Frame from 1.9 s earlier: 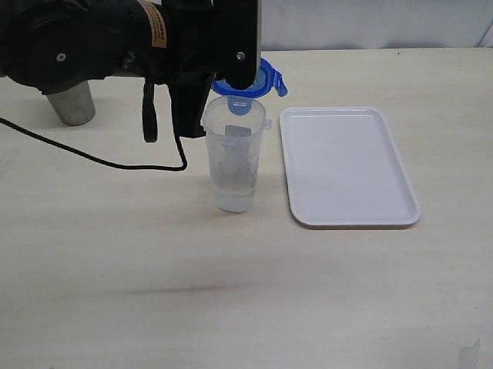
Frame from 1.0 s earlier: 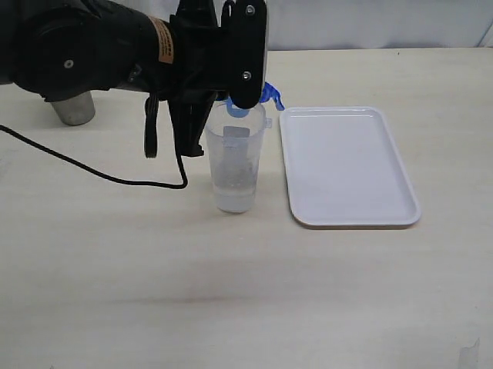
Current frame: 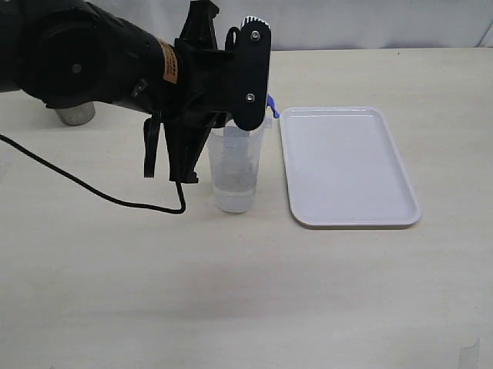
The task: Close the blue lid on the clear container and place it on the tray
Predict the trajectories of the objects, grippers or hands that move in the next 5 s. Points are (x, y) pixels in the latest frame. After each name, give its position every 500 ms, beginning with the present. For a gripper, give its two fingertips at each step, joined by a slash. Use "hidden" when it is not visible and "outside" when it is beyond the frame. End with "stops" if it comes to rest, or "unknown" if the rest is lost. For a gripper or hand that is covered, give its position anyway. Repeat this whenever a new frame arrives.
blue lid: (235, 105) (235, 108) (234, 110) (234, 113) (234, 113) (234, 114) (234, 115) stops
robot's left gripper: (239, 109)/(238, 111) (236, 118)/(235, 120) (238, 122)/(238, 125) (236, 125)/(236, 128) (233, 128)/(233, 131) (234, 133)/(233, 136) (237, 134)/(236, 136) (239, 133)/(239, 135) (238, 134)/(238, 136) (236, 127)/(236, 130) (237, 133)/(237, 136)

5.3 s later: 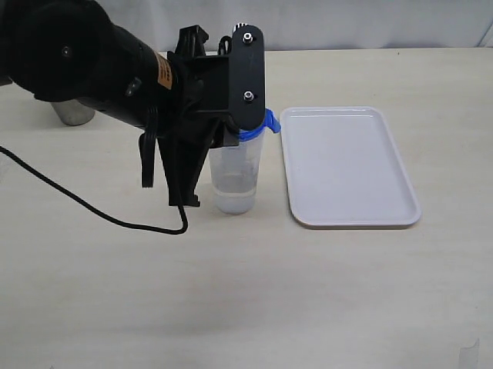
robot's left gripper: (236, 136)/(236, 139) (239, 139)/(239, 142) (239, 128)/(239, 152) (236, 115)/(236, 178) (180, 94)/(186, 156) (112, 84)/(131, 110) (88, 75)/(110, 91) (124, 104)/(152, 138) (123, 101)/(156, 135) (144, 126)/(171, 169) (157, 131)/(180, 173)

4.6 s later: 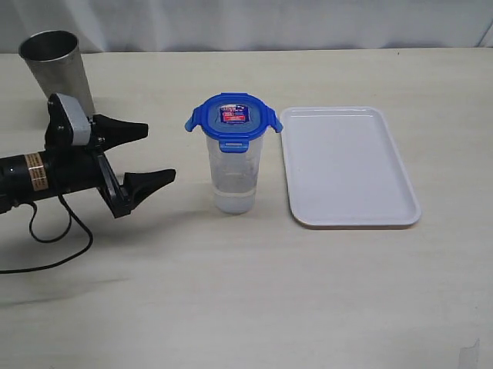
robot's left gripper: (148, 131)/(173, 173) (162, 132)/(184, 176) (166, 133)/(187, 178) (166, 133)/(187, 178) (166, 133)/(187, 178) (166, 133)/(187, 178) (166, 133)/(187, 178) (166, 133)/(187, 178) (166, 133)/(187, 178) (193, 146)/(210, 196) (227, 135)/(244, 188)
robot's right gripper: outside outside outside outside outside outside (214, 89)/(216, 87) (218, 108)/(220, 106) stops

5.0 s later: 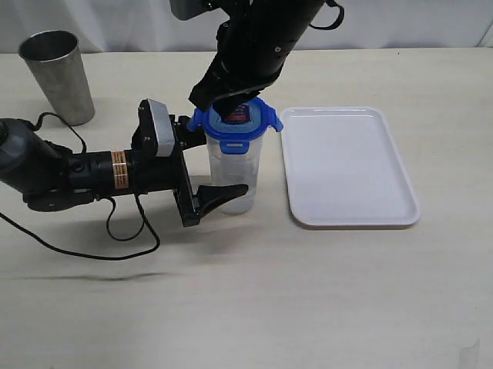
blue lid: (235, 119) (235, 123) (235, 126) (225, 119) (223, 120) (221, 119) (214, 106) (209, 97) (212, 103) (218, 110) (221, 111)
clear plastic container: (235, 155) (235, 157) (234, 158) (226, 154) (225, 154) (224, 153) (218, 146) (213, 139) (214, 142) (219, 147) (223, 149)
robot's left gripper: (228, 137)/(245, 188) (247, 135)/(262, 179) (248, 141)/(262, 182) (238, 139)/(254, 174) (238, 139)/(254, 174) (238, 139)/(254, 174) (231, 133)/(250, 164) (223, 126)/(244, 153) (228, 129)/(247, 160) (233, 133)/(250, 166) (236, 137)/(252, 170)
robot's right gripper: (219, 106)/(222, 105) (219, 106)/(222, 104) (214, 106)/(226, 97) (225, 117)/(227, 96) (230, 138)/(231, 117) (229, 148)/(229, 121) (222, 146)/(221, 119) (209, 136)/(208, 108) (198, 145)/(205, 114) (188, 126)/(205, 108) (216, 62)/(240, 54)

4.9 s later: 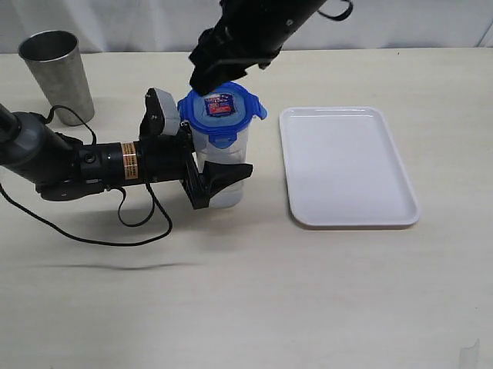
blue lid: (221, 111) (221, 112) (219, 112) (209, 113) (219, 126) (228, 140) (228, 158) (226, 163) (224, 170) (221, 144) (223, 116)
clear plastic container: (223, 149) (223, 150) (221, 150) (215, 149) (220, 150) (225, 152) (225, 160) (224, 162) (223, 165) (219, 155) (216, 145)
robot's left gripper: (236, 137)/(252, 170) (236, 137)/(252, 170) (236, 137)/(252, 170) (232, 136)/(248, 170) (240, 135)/(252, 178) (244, 138)/(251, 187) (246, 140)/(251, 190) (247, 143)/(251, 193) (245, 144)/(250, 194) (240, 139)/(249, 188) (230, 129)/(246, 165)
robot's right gripper: (198, 83)/(220, 73) (239, 98)/(266, 93) (227, 113)/(253, 111) (213, 127)/(236, 129) (233, 129)/(256, 119) (229, 100)/(239, 67) (222, 145)/(225, 114) (222, 145)/(226, 123) (216, 158)/(220, 139) (211, 135)/(218, 118) (221, 96)/(231, 85)

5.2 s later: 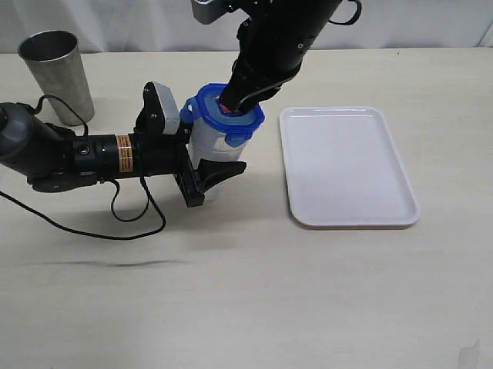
blue lid: (226, 111) (230, 114) (231, 112) (230, 110) (229, 110) (227, 110) (227, 100) (228, 100) stops
clear plastic container: (216, 144) (215, 143) (214, 142) (214, 141) (215, 142) (217, 142) (223, 135) stops
robot's left gripper: (230, 130)/(245, 166) (226, 131)/(241, 167) (226, 131)/(240, 167) (224, 130)/(239, 165) (223, 129)/(239, 164) (228, 128)/(243, 165) (236, 119)/(250, 157) stops
robot's right gripper: (236, 106)/(244, 99) (248, 112)/(256, 107) (201, 105)/(227, 96) (200, 121)/(220, 104) (206, 117)/(224, 99) (197, 56)/(218, 39) (239, 20)/(243, 16) (355, 58)/(359, 53) outside outside outside

